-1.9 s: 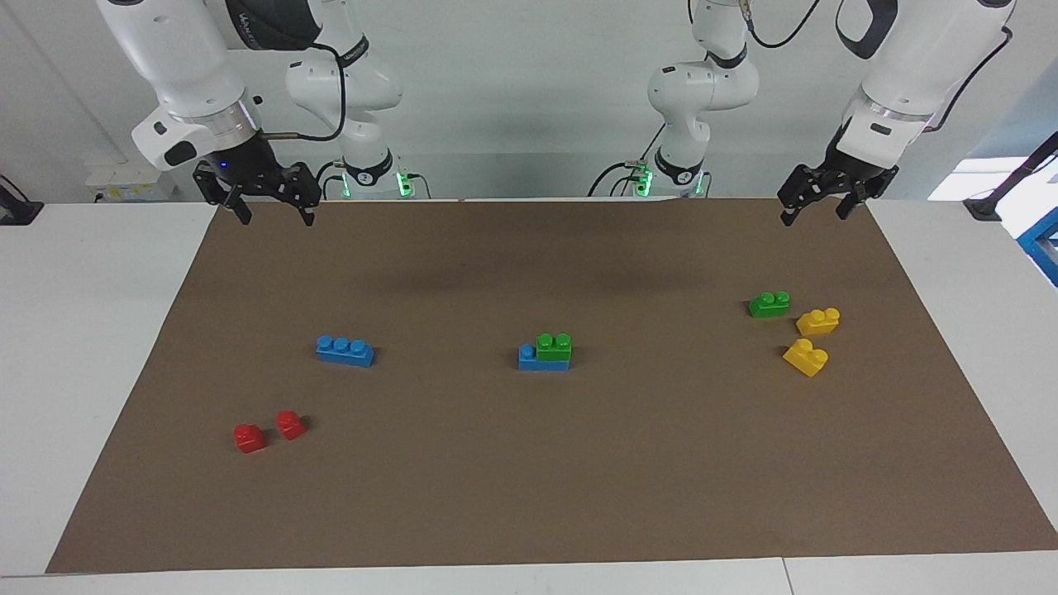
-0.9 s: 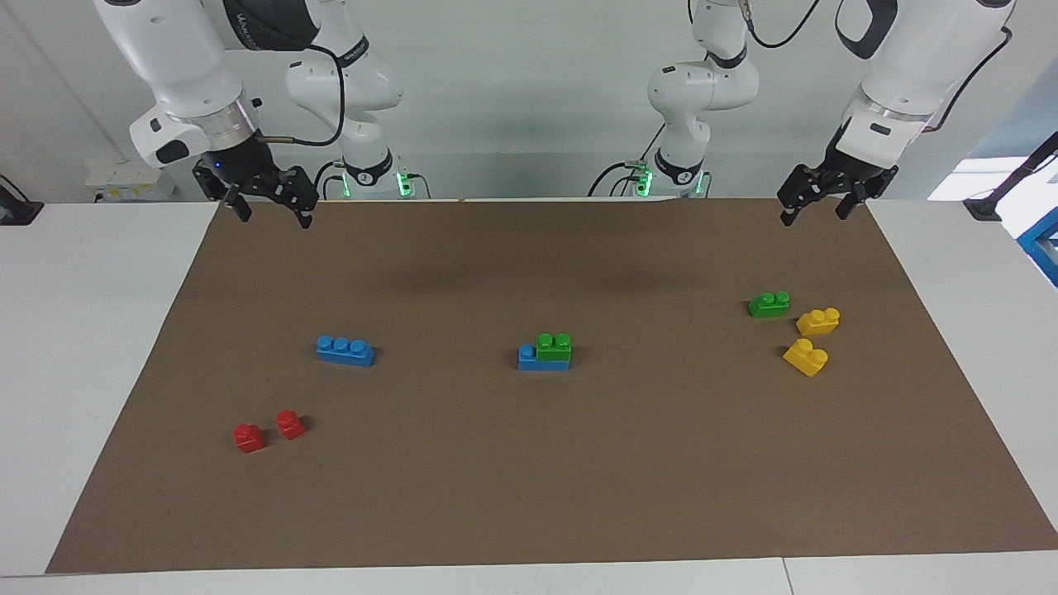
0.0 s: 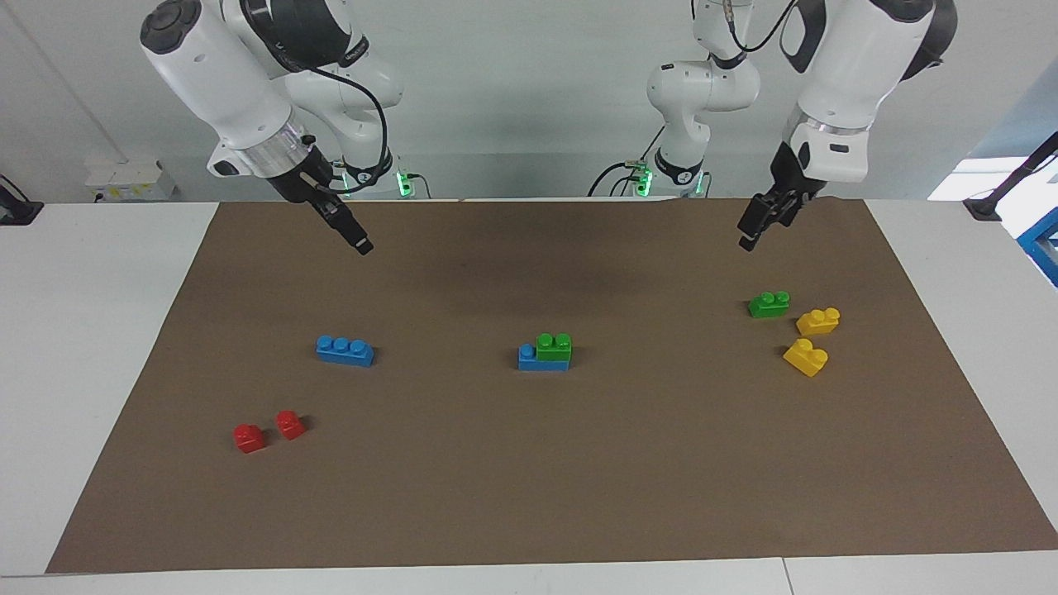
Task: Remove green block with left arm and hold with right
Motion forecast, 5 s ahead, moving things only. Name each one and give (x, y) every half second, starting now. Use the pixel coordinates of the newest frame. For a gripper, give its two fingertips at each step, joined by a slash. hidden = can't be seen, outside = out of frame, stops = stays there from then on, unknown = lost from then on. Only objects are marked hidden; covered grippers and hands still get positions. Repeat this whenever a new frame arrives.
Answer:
robot's left gripper: (749, 247)/(782, 224) (680, 279)/(680, 245) (618, 319)/(610, 281) (595, 339)/(585, 300) (569, 358)/(559, 319) (565, 366)/(555, 328) stops
robot's right gripper: (343, 222)/(367, 250) (407, 259)/(410, 298) (485, 296)/(488, 337) (487, 311)/(495, 349) (489, 328)/(496, 368) (497, 336)/(504, 377) (514, 339)/(521, 379) (515, 343)/(520, 382) (526, 343)/(532, 381) (534, 355)/(537, 371) (540, 353)/(543, 366)

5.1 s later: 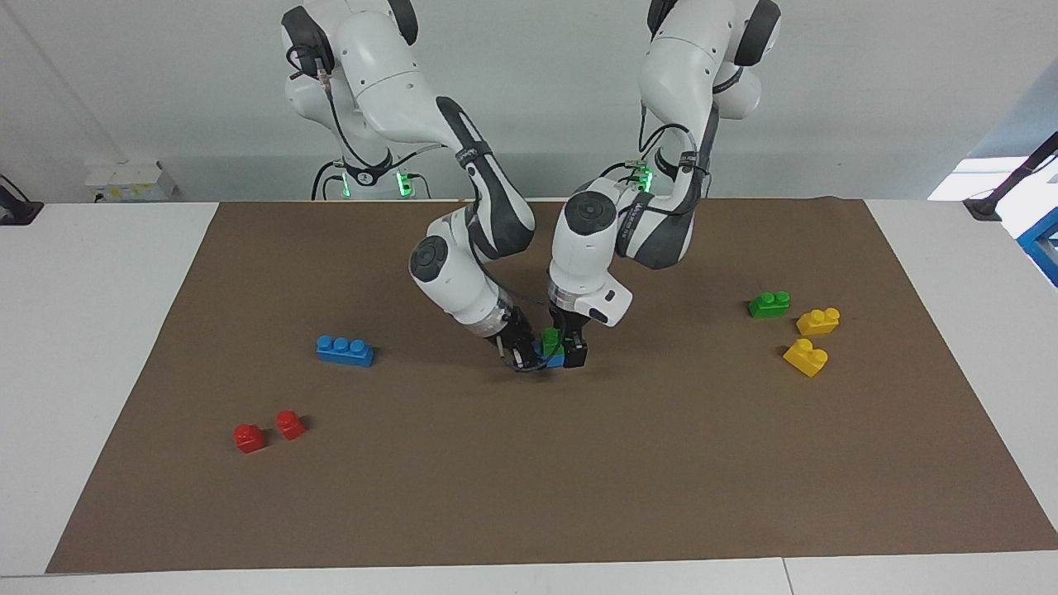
green block: (557, 342) (555, 344) (564, 337) (618, 314) (711, 333) (737, 346) (749, 353) stops
long blue block: (549, 355) (549, 357) (549, 357) (518, 357) (414, 363) (371, 394) (368, 413) (360, 417) stops
robot's left gripper: (569, 366)/(558, 329) (563, 357)/(559, 342) (571, 351)/(568, 337) (626, 329)/(626, 314) (721, 348)/(727, 334) (736, 358)/(744, 348) (748, 365)/(756, 355) (751, 370)/(759, 360) (745, 374)/(766, 349) (761, 372)/(784, 346) (788, 330)/(829, 312)
robot's right gripper: (539, 353)/(542, 367) (537, 356)/(539, 370) (537, 357)/(539, 370) (510, 358)/(513, 373) (391, 363)/(394, 379) (361, 397)/(364, 413) (359, 415)/(361, 431) (350, 417)/(350, 434) (346, 413)/(347, 431) (338, 392)/(343, 433) (327, 367)/(338, 405)

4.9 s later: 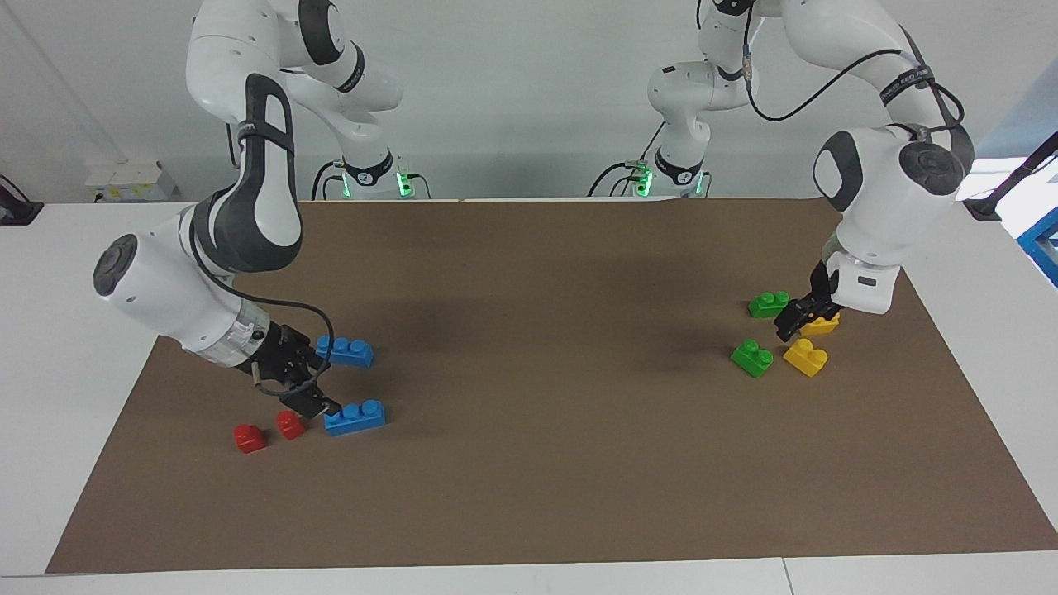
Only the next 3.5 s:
robot's left gripper: (786, 336)/(826, 316) (795, 278)/(844, 266) (791, 230)/(843, 223) (791, 224)/(845, 219) (785, 225)/(836, 220) stops
robot's right gripper: (327, 370)/(337, 409) (309, 339)/(343, 361) (268, 296)/(320, 305) (243, 257)/(299, 262) (251, 225)/(307, 229) (252, 219)/(307, 223) (244, 216)/(301, 221) unknown

